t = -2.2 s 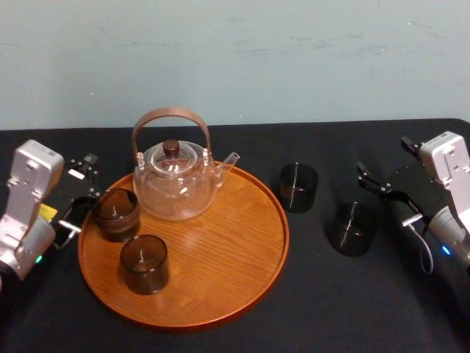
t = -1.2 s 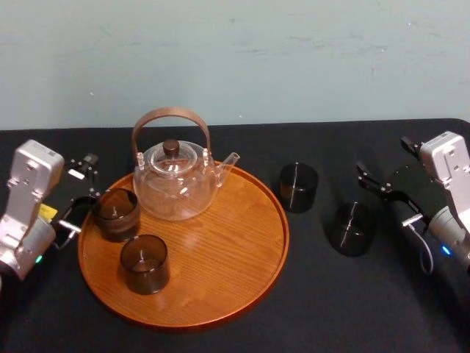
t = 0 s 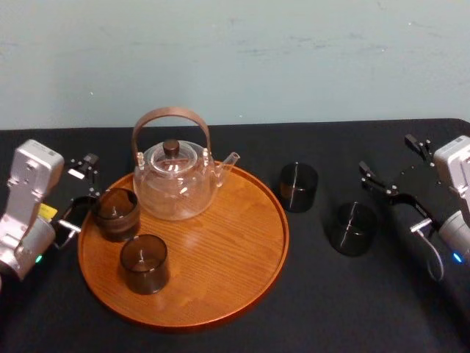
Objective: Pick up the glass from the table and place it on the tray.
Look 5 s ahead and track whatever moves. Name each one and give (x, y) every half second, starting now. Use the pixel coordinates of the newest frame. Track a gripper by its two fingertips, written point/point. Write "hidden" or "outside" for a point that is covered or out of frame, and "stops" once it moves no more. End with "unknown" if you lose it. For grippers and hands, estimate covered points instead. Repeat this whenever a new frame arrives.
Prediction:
robot's right gripper: (364, 162)/(407, 138) (355, 189)/(398, 162) (351, 221)/(394, 194) (356, 232)/(398, 207) (356, 239)/(396, 217) (352, 236)/(392, 216) (344, 230)/(382, 210) (339, 231)/(375, 211) (334, 229)/(370, 209) (330, 227)/(365, 208) (331, 226)/(363, 209)

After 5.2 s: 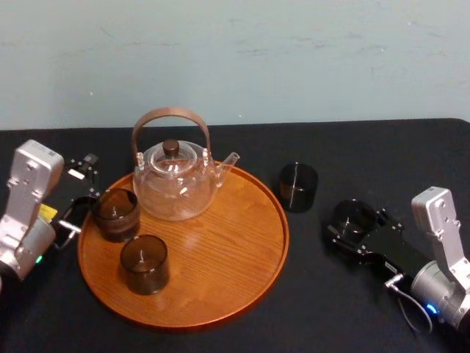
dark smoked glass cup: (351, 225) (350, 218) (315, 228) (270, 240) (230, 249) (206, 257) (203, 263) (203, 264) stops
robot's right gripper: (331, 226)/(363, 208) (330, 219)/(363, 200) (293, 232)/(324, 207) (247, 248)/(276, 218) (207, 258)/(235, 226) (185, 267)/(212, 233) (182, 272)/(208, 238) (183, 275)/(209, 241) (183, 276)/(209, 242) (184, 273)/(212, 235) (185, 267)/(215, 228)

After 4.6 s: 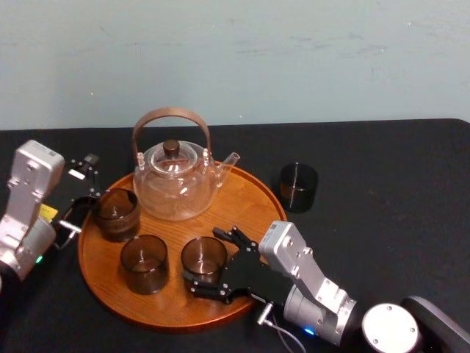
robot's right gripper: (184, 269)/(213, 231) (186, 267)/(216, 227) (208, 256)/(240, 217) (265, 229)/(300, 198) (294, 216)/(332, 192) (304, 206)/(341, 186) (305, 201)/(342, 182) (301, 195)/(337, 176) (294, 190)/(328, 171) (287, 185)/(320, 165) (284, 184)/(316, 165)

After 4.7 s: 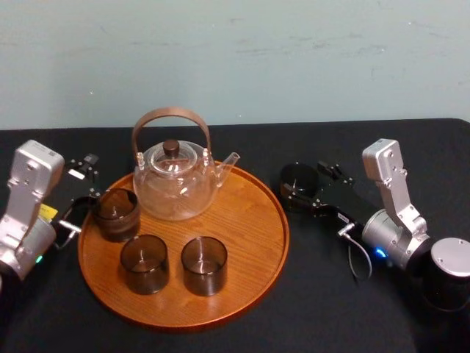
dark smoked glass cup: (297, 188) (297, 188) (297, 188) (297, 188) (297, 188) (297, 188) (299, 185) (300, 181) (289, 181) (272, 186) (254, 194)
robot's right gripper: (286, 184)/(318, 164) (283, 185)/(315, 167) (281, 187)/(312, 168) (281, 187)/(312, 168) (281, 189)/(312, 172) (283, 189)/(311, 173) (283, 188)/(311, 173) (286, 183)/(315, 166) (275, 185)/(303, 165) (259, 191)/(286, 170) (239, 200)/(265, 178)

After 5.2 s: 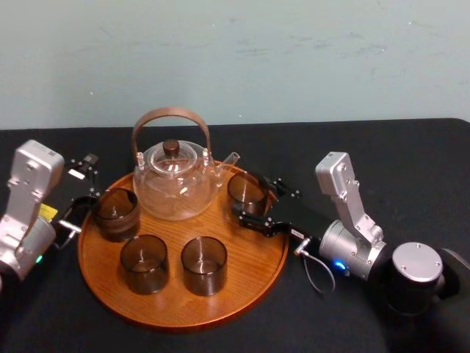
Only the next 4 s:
dark smoked glass cup: (248, 198) (244, 203) stops
robot's right gripper: (234, 203)/(259, 180) (230, 209)/(256, 186) (230, 209)/(257, 186) (228, 211)/(256, 185) (229, 209)/(257, 184) (243, 197)/(273, 171) (280, 190)/(312, 167) (322, 189)/(358, 172) (334, 191)/(370, 176)

